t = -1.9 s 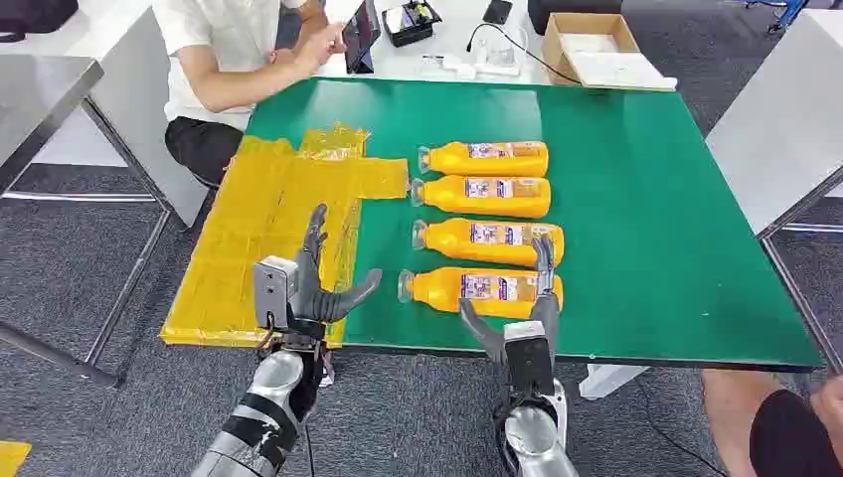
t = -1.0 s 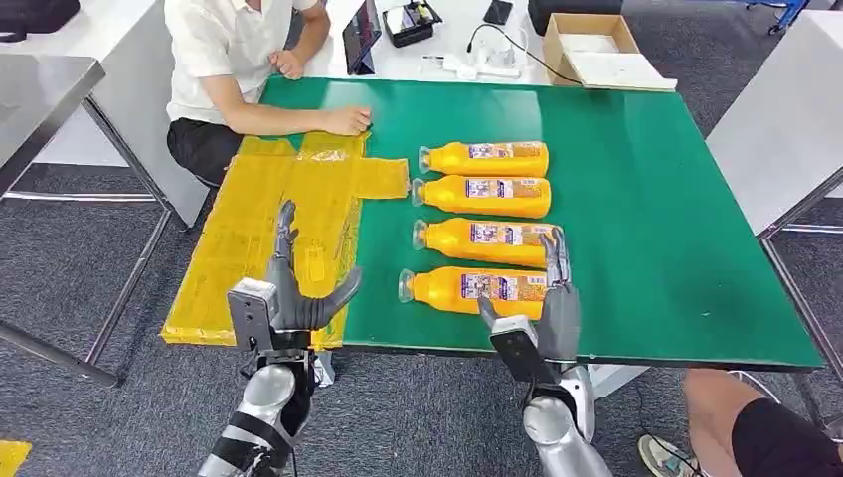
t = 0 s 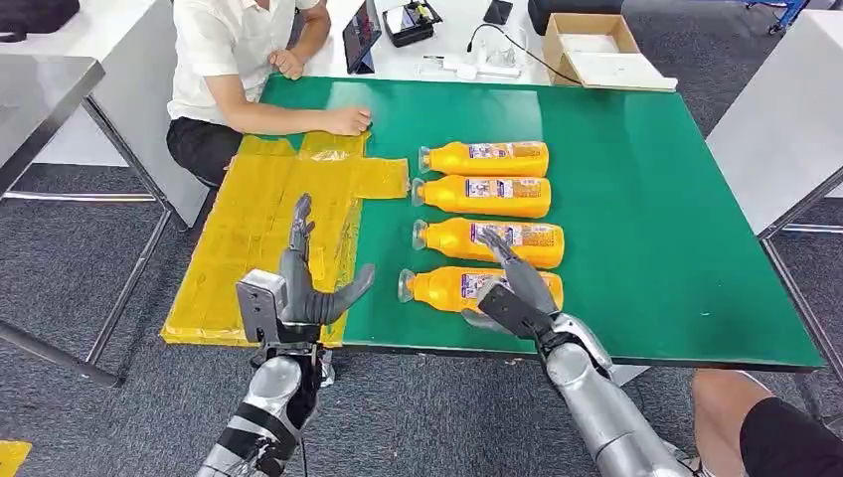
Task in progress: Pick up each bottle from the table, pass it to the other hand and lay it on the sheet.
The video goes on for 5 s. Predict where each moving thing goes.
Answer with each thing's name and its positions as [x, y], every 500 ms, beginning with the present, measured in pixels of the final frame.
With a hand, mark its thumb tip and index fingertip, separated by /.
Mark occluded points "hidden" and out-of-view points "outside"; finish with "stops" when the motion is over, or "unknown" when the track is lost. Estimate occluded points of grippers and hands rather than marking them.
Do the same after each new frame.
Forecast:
orange detergent bottle: [485, 291] [485, 291] [485, 290] [486, 285] [487, 283] [492, 285] [471, 272] [457, 265] [425, 300] [410, 311] [385, 303]
left robot hand: [370, 268]/[307, 195] [374, 265]/[311, 192] [370, 264]/[308, 195] [365, 265]/[304, 197] [360, 264]/[299, 198] [353, 258]/[292, 194] [364, 266]/[310, 198] [396, 298]/[356, 220] [429, 337]/[389, 261] [429, 335]/[387, 277] [421, 327]/[400, 257]
right robot hand: [466, 314]/[478, 235] [461, 323]/[468, 245] [472, 311]/[486, 238] [476, 313]/[486, 249] [483, 315]/[486, 256] [501, 313]/[494, 260] [477, 306]/[478, 252] [459, 303]/[471, 247] [428, 348]/[445, 283] [419, 361]/[432, 296] [403, 357]/[410, 285]

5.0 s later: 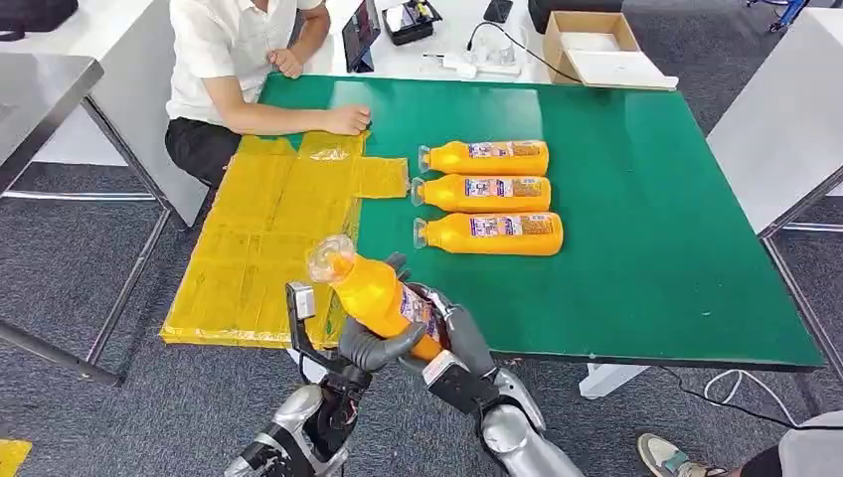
orange detergent bottle: [385, 303] [375, 303] [354, 290] [333, 278] [313, 264] [299, 254] [296, 267] [301, 266] stops
orange detergent bottle: [493, 233] [493, 233] [493, 233] [493, 233] [493, 233] [493, 233] [493, 233] [493, 233] [493, 233] [493, 233] [499, 263]
white handheld barcode scanner: hidden hidden hidden hidden hidden [744, 248] [739, 246] [784, 237] hidden hidden hidden
left robot hand: [421, 327]/[400, 257] [408, 327]/[403, 268] [388, 307]/[366, 261] [368, 287]/[330, 255] [344, 272]/[301, 244] [311, 276]/[302, 223] [316, 287]/[303, 236] [327, 283]/[309, 225] [342, 276]/[309, 217] [358, 269]/[308, 209] [348, 291]/[285, 222]
right robot hand: [403, 357]/[410, 285] [399, 356]/[402, 282] [393, 378]/[394, 296] [386, 401]/[387, 310] [379, 419]/[376, 321] [373, 419]/[357, 323] [367, 423]/[348, 329] [364, 429]/[352, 335] [368, 434]/[373, 337] [372, 438]/[395, 338] [447, 389]/[475, 304]
seated person's hand, left in image: [362, 112]/[369, 121] [362, 112]/[369, 121] [362, 112]/[369, 121] [362, 112]/[370, 121] [362, 112]/[370, 121] [362, 112]/[370, 121] [363, 112]/[370, 122] [368, 121]/[376, 132] [389, 159]/[396, 172] [409, 198]/[417, 212] [427, 233]/[433, 250]
seated person's hand, right in image: [269, 55]/[282, 71] [269, 55]/[282, 71] [269, 55]/[282, 71] [270, 55]/[282, 71] [270, 55]/[282, 71] [270, 55]/[282, 71] [271, 56]/[282, 72] [273, 59]/[285, 74] [277, 61]/[288, 76] [281, 64]/[292, 79] [285, 68]/[294, 80]
human hand with red bracelet: outside outside outside outside outside [723, 203]/[696, 207] [710, 205]/[682, 213] [748, 199]/[719, 207] outside outside outside

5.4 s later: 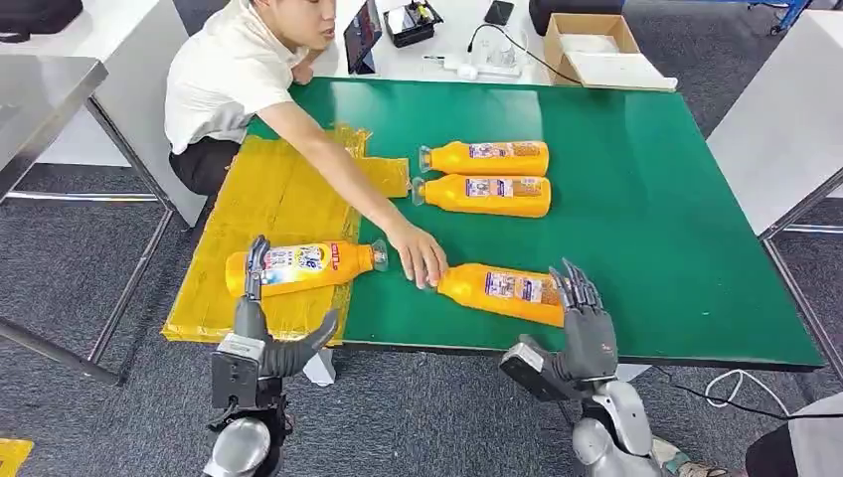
orange detergent bottle: [303, 266] [308, 211] [314, 155] [319, 132] [323, 129] stops
orange detergent bottle: [504, 293] [504, 290] [504, 287] [507, 279] [511, 269] [475, 287] [440, 306] [410, 317] [403, 303] [383, 300] [364, 299]
left robot hand: [335, 314]/[262, 237] [344, 315]/[275, 238] [353, 316]/[287, 238] [358, 312]/[295, 236] [361, 306]/[299, 231] [367, 319]/[314, 246] [372, 332]/[328, 261] [379, 342]/[341, 273] [389, 341]/[345, 276] [390, 334]/[349, 278] [381, 322]/[347, 277]
right robot hand: [522, 339]/[552, 270] [515, 329]/[546, 264] [508, 320]/[541, 258] [513, 311]/[541, 257] [524, 302]/[545, 260] [489, 329]/[509, 277] [455, 355]/[473, 294] [426, 374]/[443, 306] [420, 360]/[439, 295] [403, 357]/[423, 293] [388, 357]/[407, 292]
seated person's hand, left in image: [441, 260]/[444, 279] [394, 202]/[400, 218] [347, 144]/[356, 156] [341, 143]/[349, 153] [362, 179]/[366, 188] [361, 177]/[365, 187] stops

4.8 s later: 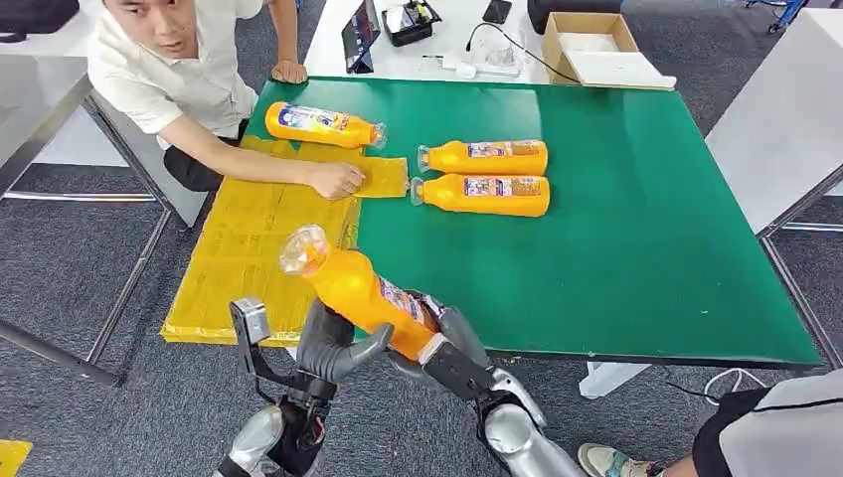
orange detergent bottle: [369, 299] [357, 298] [326, 289] [291, 270] [274, 239] [295, 255] [297, 268] stops
white handheld barcode scanner: hidden hidden hidden hidden [728, 192] [688, 194] [707, 178] hidden hidden hidden [835, 58]
left robot hand: [389, 328]/[350, 279] [369, 312]/[342, 274] [342, 299]/[304, 268] [313, 279]/[264, 249] [302, 257]/[269, 209] [323, 275]/[318, 226] [338, 289]/[333, 238] [356, 286]/[347, 222] [377, 268]/[356, 207] [365, 260]/[326, 203] [319, 274]/[257, 215]
right robot hand: [391, 357]/[411, 293] [382, 357]/[400, 291] [362, 381]/[381, 296] [354, 404]/[370, 302] [385, 409]/[383, 313] [394, 406]/[374, 315] [390, 408]/[372, 317] [387, 407]/[377, 315] [359, 419]/[383, 317] [362, 417]/[403, 320] [424, 390]/[472, 308]
seated person's hand, right in image: [273, 71]/[283, 80] [271, 71]/[282, 82] [272, 72]/[282, 82] [273, 72]/[282, 83] [273, 72]/[283, 83] [271, 72]/[281, 83] [272, 73]/[281, 83] [274, 74]/[283, 84] [274, 73]/[283, 83] [255, 83]/[265, 96] [226, 102]/[221, 113]
human hand with red bracelet: outside outside outside outside [708, 147]/[677, 154] [664, 156]/[635, 166] [715, 129]/[686, 144] [811, 94]/[781, 109] outside outside [839, 78]/[807, 41]

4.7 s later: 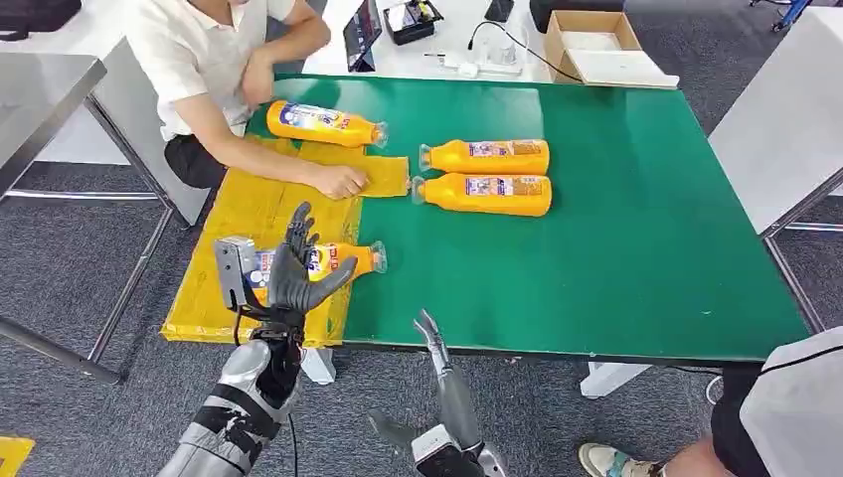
orange detergent bottle: [300, 269] [300, 269] [300, 269] [294, 270] [284, 272] [301, 215] [320, 156] stops
orange detergent bottle: [485, 195] [485, 195] [499, 243] [506, 267] [509, 276] [509, 276] [508, 274] [508, 274] [510, 270] [511, 267] [507, 264]
white handheld barcode scanner: hidden [835, 58] [828, 58] [801, 64] [761, 74] [740, 87] [724, 102] [707, 125] [697, 142] [694, 148] [750, 122]
left robot hand: [354, 260]/[307, 204] [295, 283]/[224, 223] [321, 301]/[255, 228] [341, 311]/[281, 233] [355, 315]/[303, 238] [368, 317]/[321, 238] [379, 315]/[336, 235] [381, 306]/[344, 227] [385, 307]/[349, 228] [389, 308]/[353, 230] [387, 312]/[349, 236]
right robot hand: [370, 416]/[415, 321] [460, 373]/[510, 299] [511, 338]/[548, 271] [530, 313]/[566, 253] [527, 294]/[571, 243] [528, 292]/[570, 243] [528, 295]/[564, 245] [523, 298]/[548, 246] [530, 299]/[553, 251] [537, 301]/[557, 255] [534, 307]/[553, 260]
seated person's hand, left in image: [361, 174]/[366, 184] [369, 175]/[371, 184] [431, 228]/[421, 241] [404, 250]/[389, 271] [319, 253]/[303, 282] [327, 207]/[311, 229] [353, 170]/[339, 183] [361, 207]/[353, 219] stops
seated person's hand, right in image: [244, 90]/[253, 104] [215, 111]/[200, 119] [209, 113]/[194, 123] [211, 116]/[196, 127] stops
human hand with red bracelet: outside [839, 78]/[807, 41] [834, 75]/[799, 43] [802, 81]/[767, 54] [752, 93]/[718, 70] [731, 106]/[698, 85] [717, 122]/[685, 101] [701, 145]/[670, 129] [692, 162]/[668, 144] [691, 164]/[670, 151] [753, 132]/[723, 140]

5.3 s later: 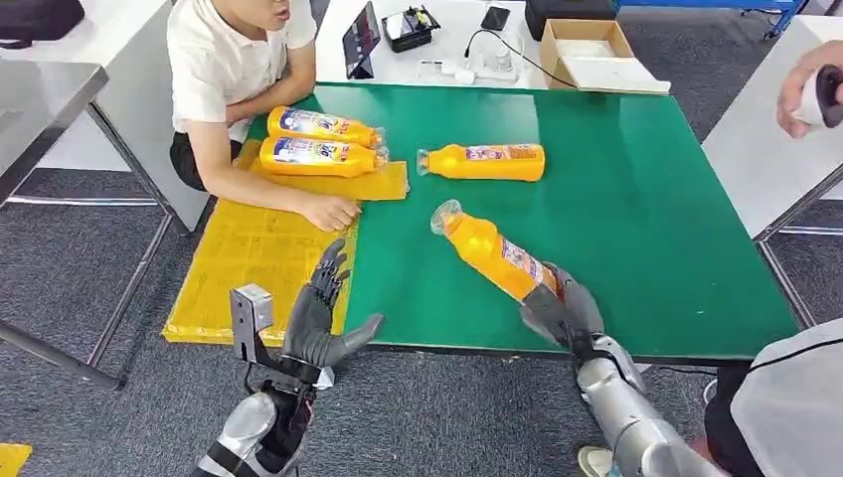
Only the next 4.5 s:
orange detergent bottle: [502, 260] [468, 274] [416, 283] [365, 291] [358, 290] [350, 289] [339, 287] [326, 280] [279, 264] [284, 255]
white handheld barcode scanner: [823, 96] hidden hidden hidden hidden hidden hidden hidden [756, 206] [673, 199]
left robot hand: [381, 316]/[341, 241] [373, 341]/[340, 269] [382, 338]/[346, 271] [391, 335]/[353, 274] [390, 325]/[353, 273] [381, 318]/[345, 271] [368, 310]/[331, 267] [356, 300]/[315, 264] [311, 288]/[268, 251] [292, 282]/[285, 224]
right robot hand: [524, 314]/[545, 264] [481, 327]/[502, 271] [437, 335]/[454, 274] [394, 344]/[407, 277] [387, 346]/[395, 277] [377, 348]/[390, 280] [369, 357]/[389, 282] [391, 373]/[419, 280] [470, 382]/[487, 290] [467, 369]/[473, 291]
seated person's hand, left in image: [358, 209]/[352, 221] [360, 207]/[353, 220] [360, 207]/[352, 219] [360, 207]/[352, 219] [359, 207]/[352, 219] [346, 199]/[344, 210] [325, 168]/[331, 178] [316, 126]/[327, 139] [300, 108]/[322, 123] [302, 103]/[321, 119]
human hand with red bracelet: [838, 101]/[793, 129] [841, 157]/[835, 175] outside outside outside outside outside outside [742, 161]/[708, 166] [655, 156]/[627, 162]

